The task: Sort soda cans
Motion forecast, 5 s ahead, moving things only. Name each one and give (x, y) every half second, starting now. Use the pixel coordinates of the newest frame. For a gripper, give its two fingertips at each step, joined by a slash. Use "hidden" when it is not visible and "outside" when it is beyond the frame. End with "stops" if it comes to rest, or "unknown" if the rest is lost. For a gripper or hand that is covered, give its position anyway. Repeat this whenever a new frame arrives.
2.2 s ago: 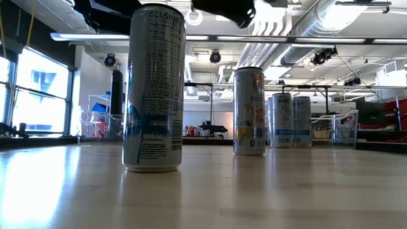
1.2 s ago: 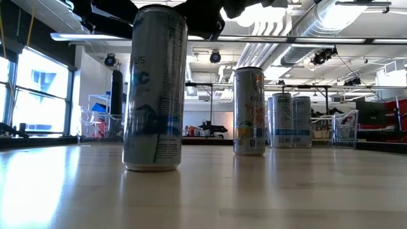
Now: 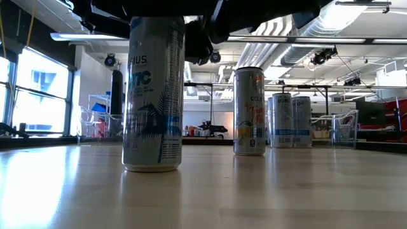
white and blue Celsius can: (155, 88) (155, 88) (185, 47) (268, 50) (319, 71) (311, 97) (308, 112) (305, 121) stops
robot's left gripper: (143, 37)/(150, 27) (143, 37)/(150, 27) (142, 38)/(150, 28) (136, 49)/(144, 40) (138, 51)/(147, 44) (138, 52)/(147, 45) (138, 52)/(147, 45) (138, 52)/(147, 45) (148, 46)/(158, 37) (213, 36)/(227, 32) (237, 57)/(249, 45)
robot's right gripper: (128, 6)/(139, 48) (128, 7)/(139, 46) outside/(165, 14) (273, 6)/(283, 9) (308, 56)/(322, 57) (296, 82)/(309, 82) (289, 94)/(303, 94) (287, 87)/(303, 88) (279, 50)/(291, 60) (281, 14)/(284, 33) (288, 18)/(292, 34)

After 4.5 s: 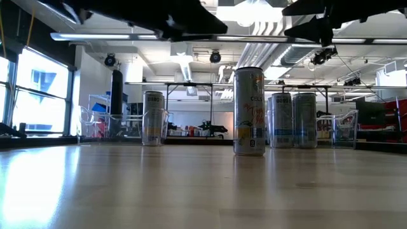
white and orange Celsius can: (249, 111) (250, 111) (250, 111) (237, 85) (200, 46) (151, 64) (132, 101) (132, 118) stops
robot's left gripper: (213, 36)/(227, 32) (237, 57)/(249, 45) (243, 82)/(258, 76) (255, 80)/(266, 74) (207, 14)/(215, 6) (138, 47)/(148, 46) (131, 88)/(142, 87) (133, 103)/(145, 103) (134, 98)/(149, 97) (136, 62)/(149, 60) (183, 10)/(186, 4)
robot's right gripper: (281, 14)/(284, 33) (288, 18)/(292, 34) (288, 18)/(292, 34) (288, 20)/(292, 36) (290, 30)/(295, 45) (290, 31)/(295, 46) (290, 30)/(295, 46) (290, 30)/(295, 46) (290, 30)/(295, 46) (292, 24)/(293, 45) outside

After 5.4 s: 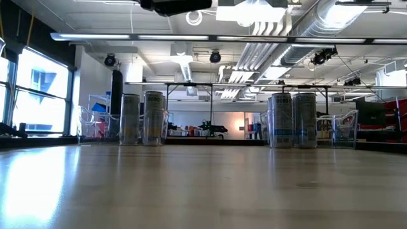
white and orange Celsius can: hidden hidden hidden hidden hidden (355, 61) (231, 92) (220, 100) stops
robot's left gripper: (213, 5)/outside (214, 9)/outside (215, 6)/outside (215, 7)/outside (215, 6)/outside outside (155, 17)/(161, 6) (149, 24)/(155, 13) (168, 39)/(177, 33) (196, 36)/(204, 12) (215, 63)/(232, 43)
robot's right gripper: outside outside outside outside outside outside (220, 45)/(217, 57) (203, 28)/(201, 48) outside outside/(323, 4) outside/(322, 12)

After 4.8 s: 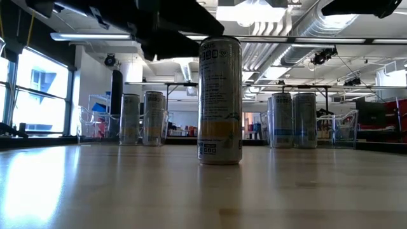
white and orange Celsius can: (220, 100) (221, 100) (209, 62) (146, 55) (118, 76) (126, 104) (129, 116) stops
robot's left gripper: (210, 52)/(224, 32) (221, 73)/(239, 54) (223, 56)/(235, 42) (137, 9)/(147, 7) (114, 60)/(126, 58) (124, 88)/(136, 87) (127, 100)/(141, 100) (128, 89)/(144, 88) (141, 44)/(155, 44) (137, 16)/(151, 15) (135, 15)/(148, 14)
robot's right gripper: outside/(322, 12) outside/(322, 11) outside/(322, 11) outside/(321, 12) outside/(319, 14) outside/(319, 13) outside/(319, 13) outside/(319, 12) outside outside outside/(405, 4)

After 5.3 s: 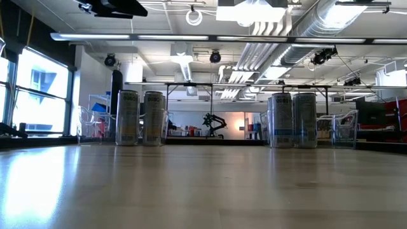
white and red Celsius can: hidden hidden hidden (182, 99) (158, 97) (151, 96) (151, 96) (155, 96) (160, 97) hidden hidden
robot's left gripper: (135, 16)/(148, 15) (135, 25)/(148, 22) (138, 22)/(149, 18) (142, 28)/(147, 18) (144, 25)/(140, 4) (143, 21)/outside (155, 50)/(141, 24) (179, 59)/(173, 36) (186, 53)/(182, 38) outside outside
robot's right gripper: outside outside (341, 26)/(315, 42) (180, 71)/(183, 83) (155, 54)/(164, 77) outside/(208, 30) outside outside outside/(266, 4) (248, 8)/(266, 13) outside

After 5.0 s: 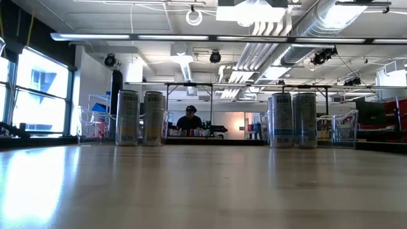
clear plastic bin: (1, 48) (4, 55) stops

